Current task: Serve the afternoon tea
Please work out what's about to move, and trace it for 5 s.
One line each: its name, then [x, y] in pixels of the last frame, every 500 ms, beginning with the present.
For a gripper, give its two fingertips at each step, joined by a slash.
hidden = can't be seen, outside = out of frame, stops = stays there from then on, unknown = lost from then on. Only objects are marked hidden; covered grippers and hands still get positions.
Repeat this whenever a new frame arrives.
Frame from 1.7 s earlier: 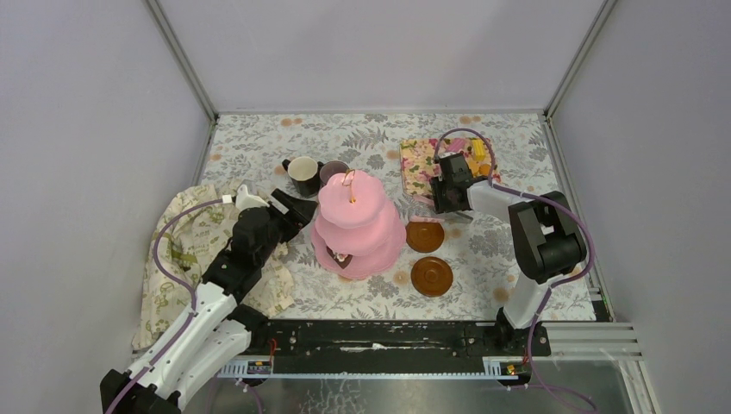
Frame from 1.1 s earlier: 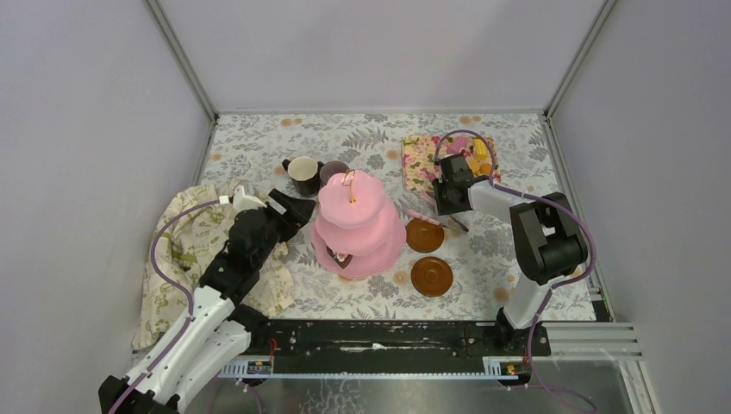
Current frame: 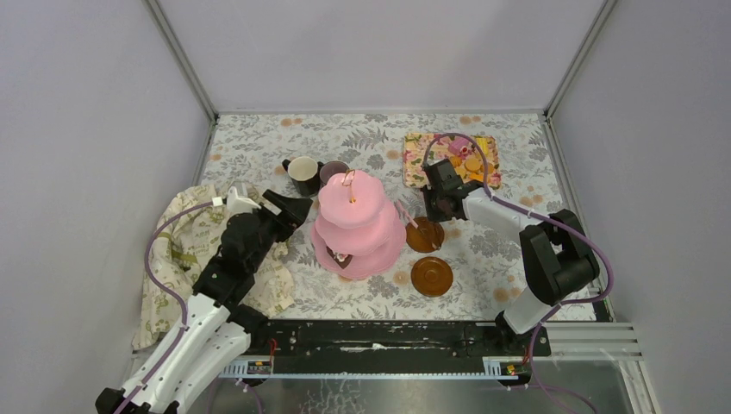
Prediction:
robot's right gripper: [432, 218]/[433, 218] [437, 223]/[438, 223] [433, 224]/[440, 223] [430, 223]/[447, 222] [428, 230]/[448, 228] [421, 230]/[444, 226] [419, 233]/[441, 229] [417, 233]/[436, 229] [418, 231]/[430, 229] [421, 235]/[431, 233] [422, 224]/[433, 223]

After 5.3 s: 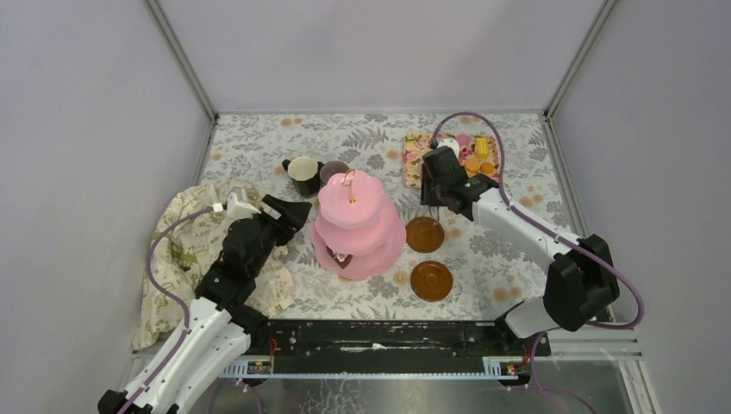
pink-tipped serving tongs: [433, 196] [448, 167] [453, 158] stops
robot's right gripper: [426, 195]/[436, 195] [440, 166]/[451, 168] [450, 160]/[460, 162] [447, 161]/[457, 163] [450, 162]/[461, 165] [449, 159]/[460, 162] [446, 160]/[459, 164] stops

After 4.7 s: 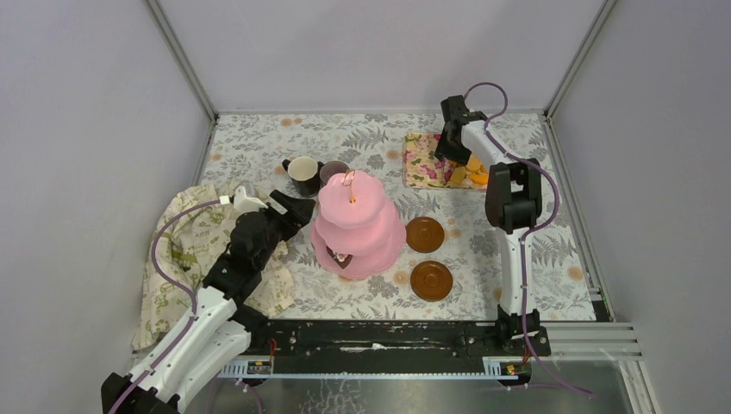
pink-tipped serving tongs: [450, 159] [450, 159] [449, 159] [449, 158] [451, 158] [451, 160] [443, 166] [424, 176] stops
robot's right gripper: [444, 160]/[458, 165] [444, 161]/[456, 165] [445, 161]/[451, 164] [446, 161]/[451, 163] [448, 158]/[452, 159] [447, 162]/[454, 164] [442, 180]/[448, 180] [422, 177]/[428, 176] [421, 175]/[431, 173] [417, 176]/[434, 173] [418, 180]/[435, 177]

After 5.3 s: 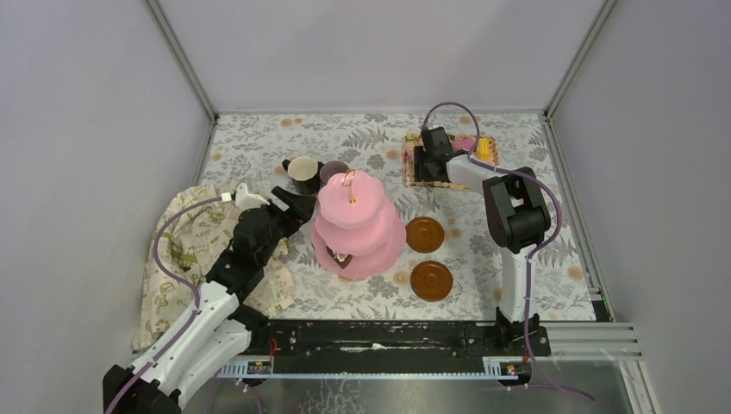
pink-tipped serving tongs: [427, 176] [431, 174] [457, 169] [479, 165] stops
robot's right gripper: [419, 177]/[432, 177] [421, 181]/[431, 181] [439, 166]/[450, 166] [477, 169]/[488, 171] [482, 176]/[493, 179] [479, 172]/[489, 174] stops

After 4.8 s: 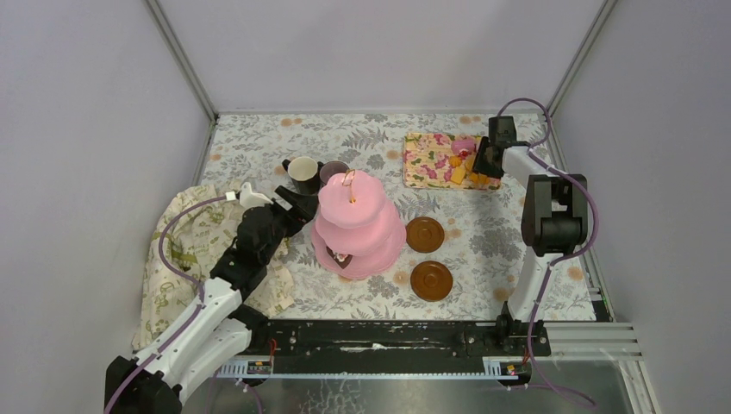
pink-tipped serving tongs: [482, 160] [482, 160] [482, 160] [481, 160] [482, 160] [472, 166] [462, 171] [446, 190] [430, 212] [414, 225] [403, 230]
yellow cake piece: hidden hidden hidden hidden [482, 145] [471, 146] [460, 146] [441, 160] [422, 183] [403, 197] [392, 203]
robot's right gripper: [478, 171]/[488, 174] [478, 170]/[488, 173] [477, 172]/[485, 174] [477, 173]/[485, 176] [479, 170]/[487, 173] [480, 167]/[488, 170] [465, 176]/[473, 179] [444, 202]/[452, 203] [428, 225]/[436, 225] [412, 237]/[419, 236] [400, 242]/[407, 241]

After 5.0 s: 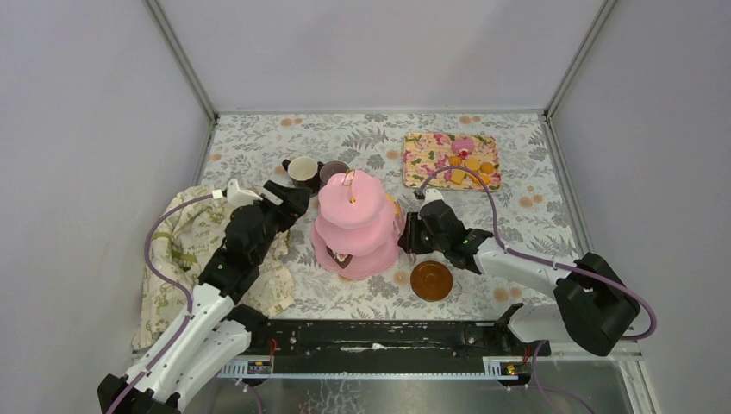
pink-tipped serving tongs: [402, 230] [394, 231] [385, 231] [384, 231] [385, 231] [390, 232] [403, 230] [420, 219] [439, 200] [457, 167] [456, 160]
robot's right gripper: [400, 242]/[407, 241] [391, 243]/[399, 242] [384, 242]/[391, 241] [384, 243]/[391, 242] [382, 243]/[392, 242] [384, 240]/[393, 238] [397, 247]/[406, 245] [411, 240]/[421, 240] [443, 202]/[455, 204] [452, 165]/[463, 168] [452, 154]/[462, 157]

